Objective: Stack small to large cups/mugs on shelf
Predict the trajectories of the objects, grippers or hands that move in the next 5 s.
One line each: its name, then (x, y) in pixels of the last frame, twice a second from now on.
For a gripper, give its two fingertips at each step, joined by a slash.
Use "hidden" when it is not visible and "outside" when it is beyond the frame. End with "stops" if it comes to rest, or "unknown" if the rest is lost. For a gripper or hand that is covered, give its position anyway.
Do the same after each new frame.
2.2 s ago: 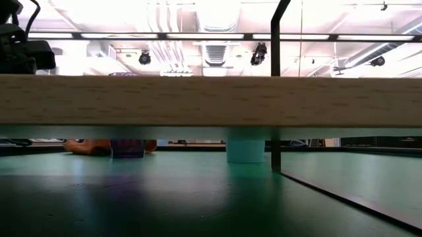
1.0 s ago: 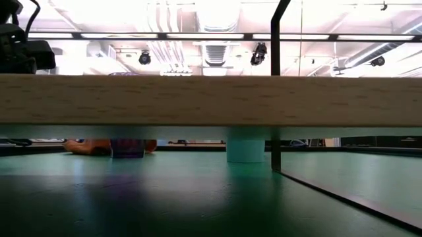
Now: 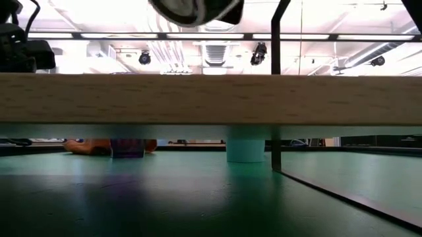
glossy black mug: (195, 3) (215, 13) (234, 23) (220, 23) stops
left gripper: (56, 95)/(43, 95) (56, 95)/(43, 95) (56, 95)/(43, 95) (56, 95)/(43, 95) (56, 95)/(43, 95) (71, 91)/(60, 91) (75, 89)/(66, 89) outside outside outside outside

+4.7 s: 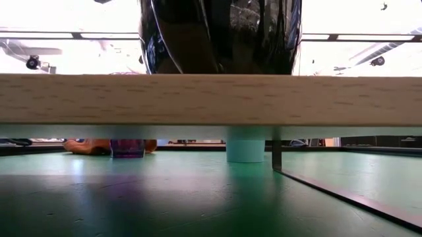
glossy black mug: (220, 23) (220, 23) (225, 23) (250, 23) stops
left gripper: outside outside (177, 19)/(164, 19) (191, 30)/(178, 30) outside outside outside outside outside outside outside

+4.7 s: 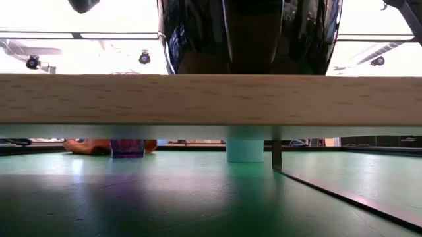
white faceted mug: hidden hidden (146, 13) (104, 7) (41, 5) (31, 11) (47, 19) (58, 25) (51, 25) (48, 24) (56, 24)

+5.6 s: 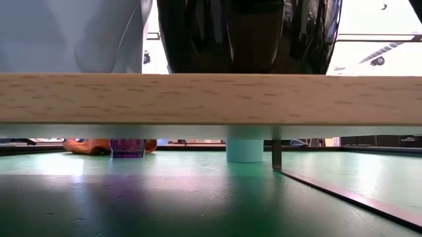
glossy black mug: (250, 23) (250, 23) (250, 23) (251, 23) (256, 23) (258, 23) (259, 23) (261, 23) (265, 23) (265, 23) (275, 23)
white faceted mug: (66, 25) (66, 25) (67, 25) (68, 25) (74, 25) (75, 25) (77, 25) (80, 25) (85, 25) (80, 25) (80, 25)

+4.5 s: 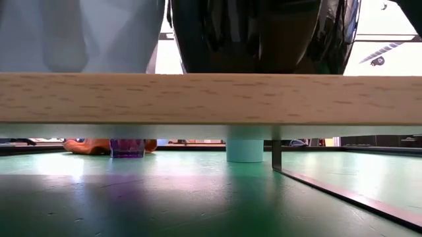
glossy black mug: (265, 23) (275, 23) (275, 23) (275, 23) (275, 23) (275, 23) (275, 23) (275, 23) (276, 23) (278, 23) (280, 23)
white faceted mug: (80, 25) (80, 25) (81, 25) (89, 25) (84, 25) (84, 25) (89, 25) (94, 25) (98, 25) (102, 25) (105, 25)

